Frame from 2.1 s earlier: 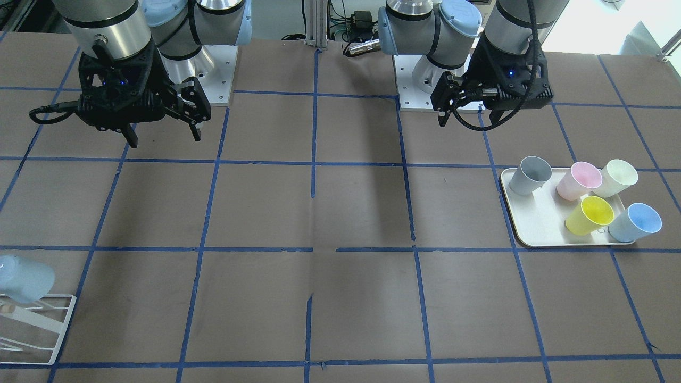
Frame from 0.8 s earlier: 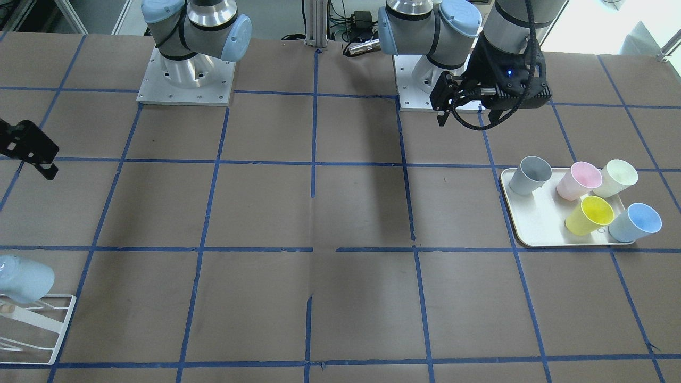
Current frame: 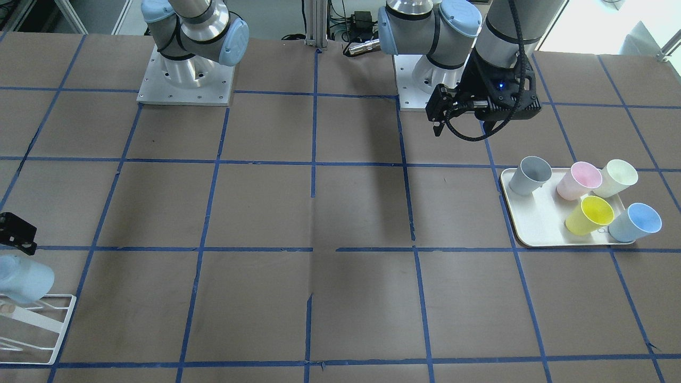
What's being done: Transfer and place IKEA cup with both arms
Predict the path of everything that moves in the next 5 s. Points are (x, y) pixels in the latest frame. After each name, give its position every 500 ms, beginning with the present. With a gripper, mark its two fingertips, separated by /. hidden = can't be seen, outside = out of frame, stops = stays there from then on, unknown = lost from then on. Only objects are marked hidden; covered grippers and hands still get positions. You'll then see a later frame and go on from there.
light blue cup: (23, 279) (23, 280) (23, 281) (20, 275) (14, 260) (7, 246) (29, 222) (91, 184) (153, 147) (192, 135) (228, 125)
robot's left gripper: (483, 132)/(438, 134) (478, 136)/(434, 138) (479, 133)/(435, 134) (477, 132)/(433, 133) (477, 133)/(433, 134) (462, 138)/(419, 136) (418, 132)/(383, 117) (381, 129)/(362, 105) (366, 134)/(369, 112) (346, 122)/(353, 92) (331, 115)/(341, 78)
robot's right gripper: (31, 250)/outside (35, 263)/outside (40, 270)/outside (40, 274)/outside (32, 275)/outside (3, 257)/outside (35, 206)/outside (116, 169)/(95, 181) (157, 139)/(153, 149) (177, 129)/(182, 139) (226, 120)/(227, 131)

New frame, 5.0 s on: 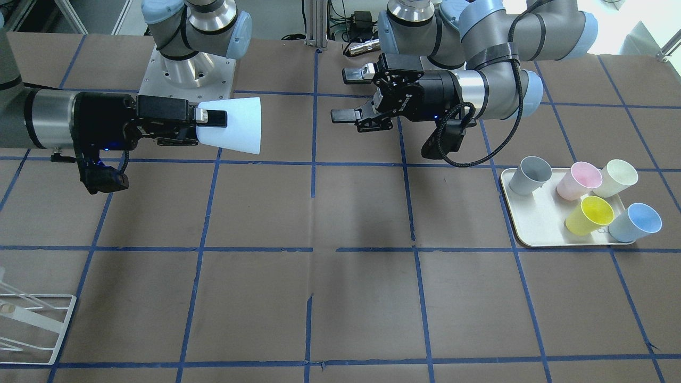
light blue cup: (230, 124) (273, 111) (304, 102) (312, 102) (316, 102) (316, 102) (316, 100) (316, 99) (332, 115) (384, 140) (458, 170)
robot's left gripper: (330, 115)/(341, 77) (318, 109)/(331, 68) (315, 110)/(328, 70) (313, 107)/(324, 71) (310, 97)/(316, 78) (310, 92)/(313, 80) (310, 89)/(313, 80) (312, 85)/(314, 80) (318, 89)/(318, 88) (373, 154)/(373, 154) (439, 202)/(438, 202)
robot's right gripper: (228, 119)/(229, 131) (268, 105)/(264, 119) (310, 92)/(303, 108) (314, 91)/(307, 108) (314, 91)/(307, 108) (314, 91)/(307, 108) (311, 88)/(302, 110) (304, 91)/(296, 114) (258, 103)/(254, 126) (226, 115)/(206, 142) (182, 151)/(145, 173)

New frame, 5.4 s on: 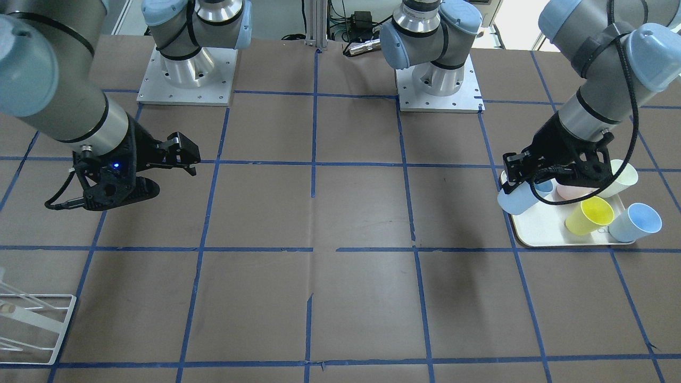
light blue cup: (524, 196) (532, 203) (539, 211) (547, 219) (543, 216) stops
robot's left gripper: (506, 191)/(504, 191) (541, 195)/(540, 194) (544, 211)/(542, 211) (542, 213)/(541, 213) (534, 209)/(532, 208) (546, 209)/(526, 203) (569, 207)/(526, 198) (534, 171)/(484, 165) (490, 139)/(441, 135) (485, 125)/(437, 121) (485, 120)/(436, 115)
robot's right gripper: (192, 171)/(142, 184) (218, 179)/(164, 179) (213, 161)/(158, 159) (212, 147)/(158, 145) stops

